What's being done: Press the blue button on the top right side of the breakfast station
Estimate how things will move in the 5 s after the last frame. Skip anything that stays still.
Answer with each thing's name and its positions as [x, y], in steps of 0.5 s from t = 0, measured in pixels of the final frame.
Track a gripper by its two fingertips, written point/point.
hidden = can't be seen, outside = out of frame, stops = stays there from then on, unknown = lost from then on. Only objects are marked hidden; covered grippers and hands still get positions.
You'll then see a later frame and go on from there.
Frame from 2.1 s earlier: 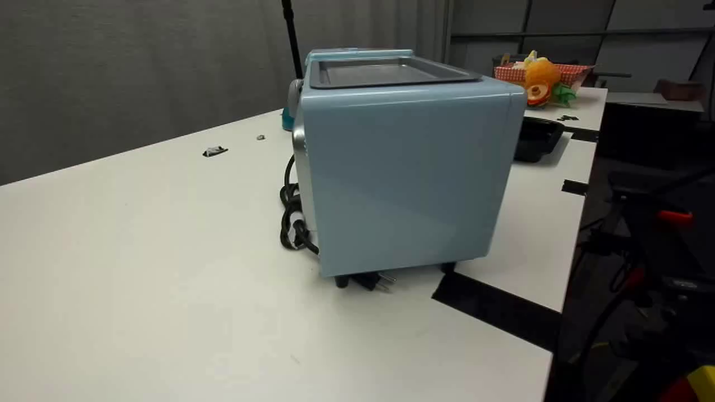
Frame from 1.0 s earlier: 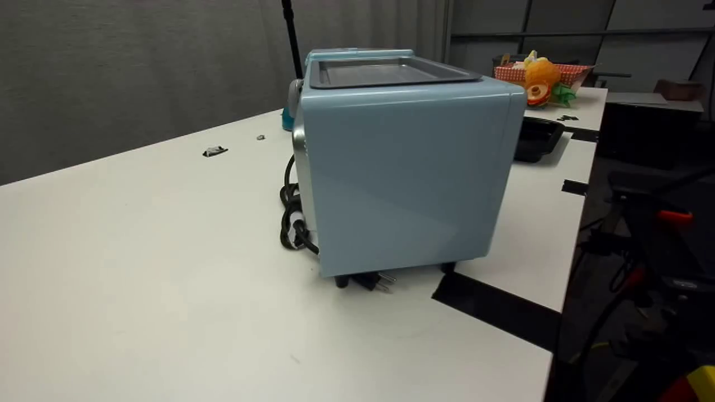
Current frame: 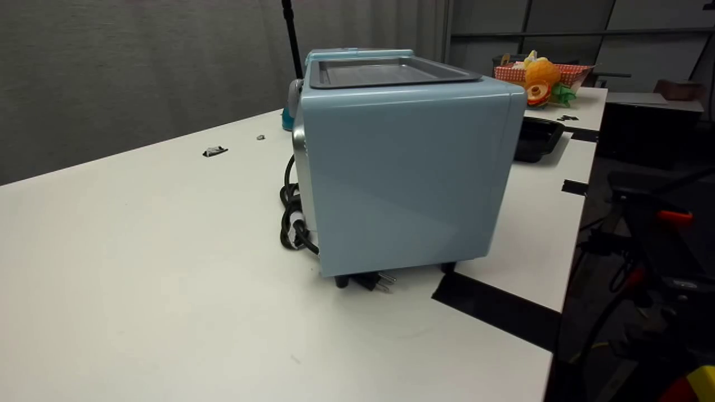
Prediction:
black robot gripper: outside outside outside outside outside outside [350, 0]/[383, 2] [348, 4]/[376, 5] [348, 12]/[367, 12] [348, 20]/[358, 20] [349, 29]/[353, 29]

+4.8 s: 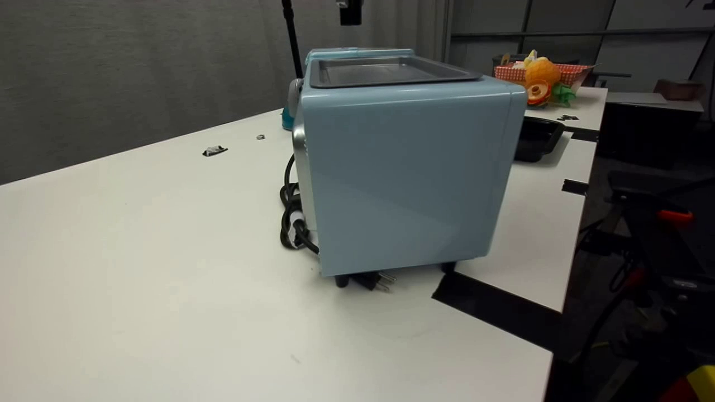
black robot gripper: [349, 25]/[353, 25] [349, 35]/[352, 35] [350, 46]/[352, 46] [350, 48]/[352, 48] [350, 50]/[352, 50] [352, 45]/[354, 45] [356, 21]/[359, 21] outside outside outside outside

